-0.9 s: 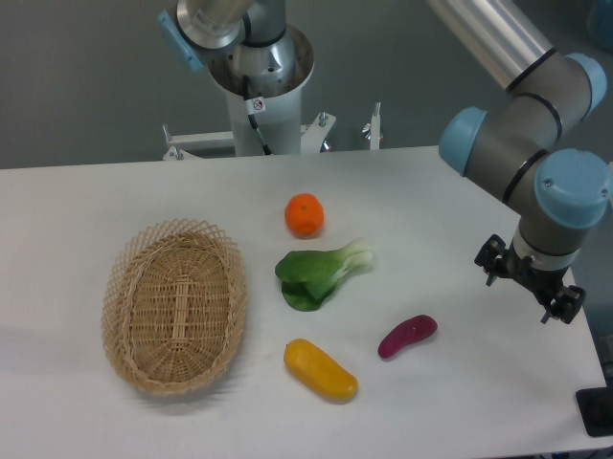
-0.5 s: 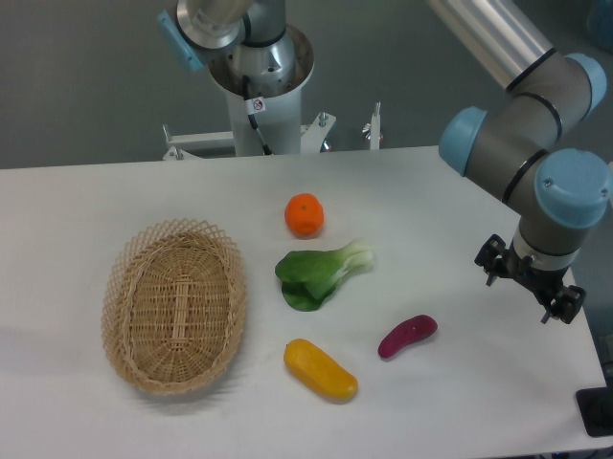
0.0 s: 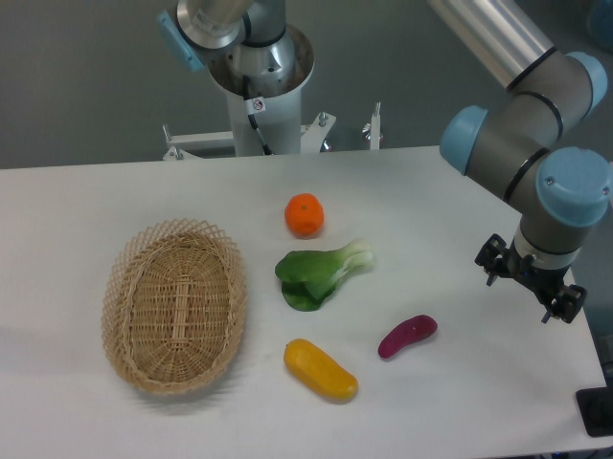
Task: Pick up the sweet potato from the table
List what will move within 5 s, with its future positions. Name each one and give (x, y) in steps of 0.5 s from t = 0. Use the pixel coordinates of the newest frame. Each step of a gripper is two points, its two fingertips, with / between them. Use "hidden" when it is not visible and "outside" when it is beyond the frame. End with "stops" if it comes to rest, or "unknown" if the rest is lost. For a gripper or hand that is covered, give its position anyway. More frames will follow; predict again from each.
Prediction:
gripper: (545, 318)/(494, 283) (522, 311)/(472, 276) (480, 310)/(434, 275) (458, 318)/(414, 286) (441, 327)/(398, 295) (426, 343)/(386, 310) (423, 345)/(383, 312) (419, 347)/(380, 314) (409, 339)/(388, 320) (411, 336)/(398, 326) (425, 338)/(410, 327)

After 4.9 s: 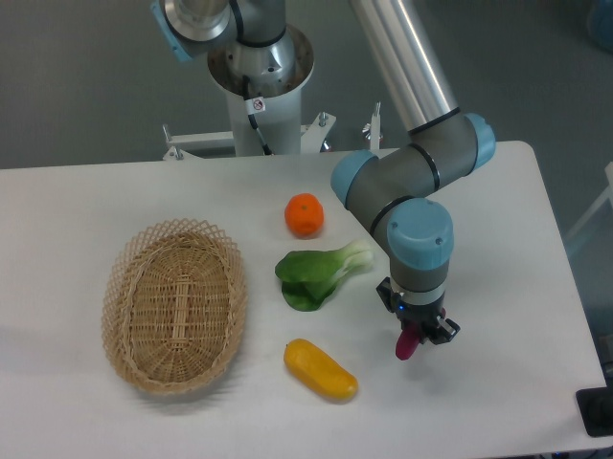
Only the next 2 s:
purple sweet potato: (416, 333) (426, 335) (439, 328) (454, 329) (469, 330)
gripper: (424, 338)/(409, 327) (436, 342)/(418, 329) (444, 332)/(429, 322) (467, 332)/(452, 322) (479, 335)/(463, 325)

